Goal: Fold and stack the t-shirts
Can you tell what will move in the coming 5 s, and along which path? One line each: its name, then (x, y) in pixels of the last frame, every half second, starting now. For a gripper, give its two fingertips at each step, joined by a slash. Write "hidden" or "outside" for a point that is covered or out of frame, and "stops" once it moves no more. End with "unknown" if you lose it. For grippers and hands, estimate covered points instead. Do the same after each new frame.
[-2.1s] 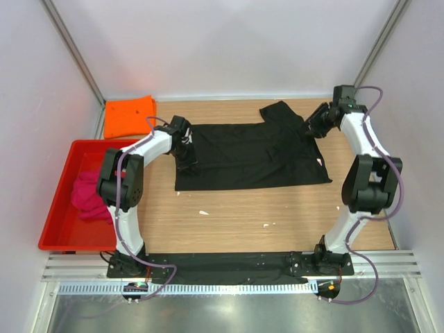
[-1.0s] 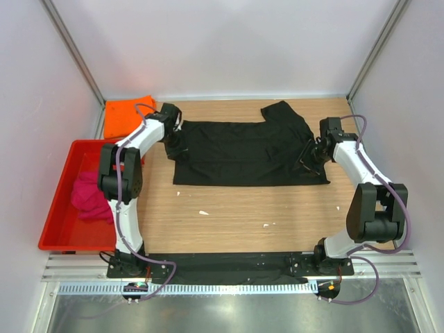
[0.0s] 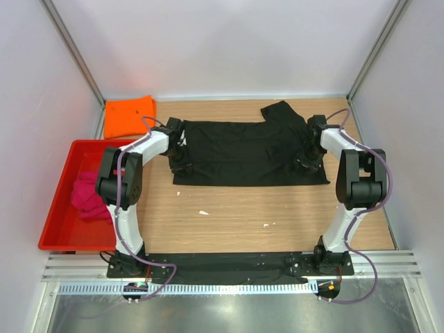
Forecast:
black t-shirt: (254, 151) (255, 160) (255, 166) stops
robot's left gripper: (185, 176)/(191, 174) (184, 191)/(190, 189) (182, 197)/(192, 194) (176, 138)/(186, 135) (182, 141)/(191, 137) (177, 142)/(187, 138) (177, 144)/(185, 141) (180, 141)/(187, 138) (183, 140)/(184, 140) (183, 137)/(183, 137) (181, 134)/(181, 134)
robot's right gripper: (296, 170)/(304, 174) (301, 186)/(310, 190) (304, 186)/(315, 192) (302, 120)/(312, 128) (292, 107)/(301, 113) (295, 119)/(304, 123) (294, 123)/(302, 126) (294, 125)/(300, 128) (295, 128)/(295, 128) (298, 127)/(298, 127) (302, 124)/(302, 124)

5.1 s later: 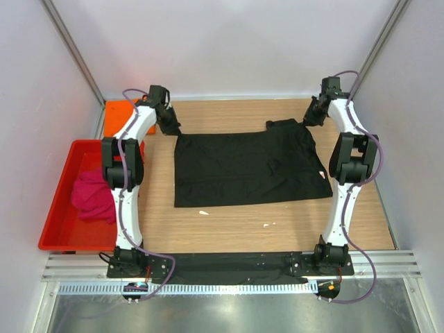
black t-shirt: (253, 166) (253, 169) (253, 174) (255, 177) stops
robot's left gripper: (181, 134)/(181, 134) (178, 138)/(178, 138) (177, 149)/(177, 149) (177, 156)/(177, 156) (179, 165)/(179, 165) (178, 169)/(178, 169) (168, 169)/(178, 165) (195, 164)/(201, 162) (199, 166)/(204, 164) stops
robot's right gripper: (303, 125)/(303, 125) (307, 133)/(307, 133) (311, 139)/(311, 139) (316, 147)/(316, 147) (316, 156)/(316, 156) (315, 162)/(315, 162) (314, 163)/(320, 165) (278, 137)/(287, 141) (272, 151)/(282, 153) (274, 154)/(281, 155) (281, 159)/(281, 159)

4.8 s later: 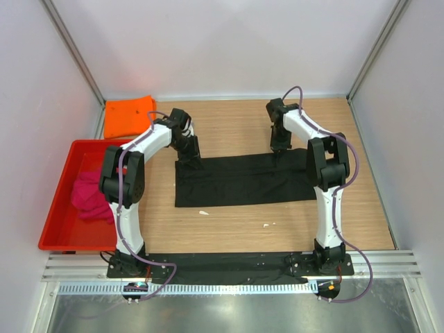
robot's left gripper: (198, 167)/(203, 166) (198, 171)/(202, 169) (196, 173)/(201, 172) (196, 174)/(201, 172) (196, 174)/(201, 173) (196, 174)/(200, 173) (196, 174)/(200, 173) (192, 173)/(197, 172) (185, 166)/(190, 164) (178, 163)/(184, 161) (175, 167)/(182, 165)
robot's right gripper: (279, 156)/(279, 156) (287, 173)/(287, 173) (284, 191)/(296, 200) (294, 159)/(305, 166) (293, 173)/(301, 182) (297, 177)/(298, 178) (304, 196)/(305, 197) (317, 168)/(328, 178) (315, 161)/(323, 167) (314, 158)/(320, 163) (313, 159)/(318, 163)

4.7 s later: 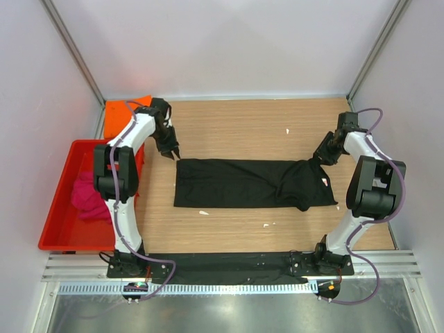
robot's left gripper: (175, 159)/(180, 157) (176, 172)/(183, 169) (181, 171)/(186, 169) (184, 169)/(184, 169) (181, 176)/(181, 175) (180, 182)/(180, 182) (177, 175)/(186, 171) (191, 171)/(197, 169) (193, 172)/(199, 170) stops
robot's right gripper: (314, 159)/(319, 163) (313, 157)/(318, 161) (312, 159)/(316, 162) (315, 156)/(315, 156) (317, 154)/(317, 154) (318, 153)/(319, 153) (322, 154)/(328, 159) (305, 174)/(305, 174) (293, 193)/(293, 193) (297, 193)/(297, 193) (304, 201)/(304, 201)

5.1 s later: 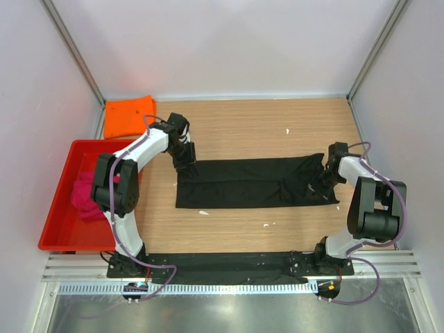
black t-shirt: (256, 182) (256, 182) (256, 182) (256, 182) (256, 182) (256, 182) (257, 182) (257, 182) (258, 181) (257, 176) (244, 160)
robot's left gripper: (192, 175)/(198, 173) (192, 175)/(198, 173) (192, 173)/(198, 172) (192, 173)/(199, 171) (193, 167)/(199, 165) (188, 168)/(194, 165) (187, 168)/(194, 164) (186, 161)/(196, 158) (188, 170)/(199, 167) (185, 171)/(200, 169) (201, 172)/(218, 176)
robot's right gripper: (306, 198)/(306, 198) (317, 194)/(317, 194) (310, 201)/(310, 202) (321, 172)/(327, 179) (322, 154)/(329, 161) (324, 161)/(324, 161) (326, 159)/(329, 161) (325, 156)/(334, 163) (296, 168)/(314, 183) (292, 165)/(309, 177) (268, 124)/(288, 129)

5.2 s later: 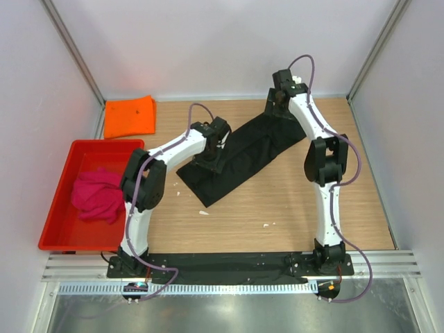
black t-shirt: (241, 155) (243, 161) (252, 170) (253, 173) (241, 172) stops
robot's left gripper: (201, 170)/(216, 176) (203, 190)/(217, 194) (259, 203)/(277, 202) (204, 173)/(223, 171) (185, 198)/(204, 195) (191, 218)/(206, 215) (199, 232)/(209, 226) (208, 231)/(216, 227) (212, 232)/(221, 227) stops
robot's right gripper: (272, 116)/(293, 120) (285, 120)/(308, 125) (267, 132)/(288, 134) (255, 130)/(275, 131) (218, 133)/(237, 128) (238, 118)/(259, 119) (266, 213)/(280, 219) (266, 223)/(277, 227) (265, 228)/(275, 232) (263, 227)/(272, 231) (263, 227)/(271, 230)

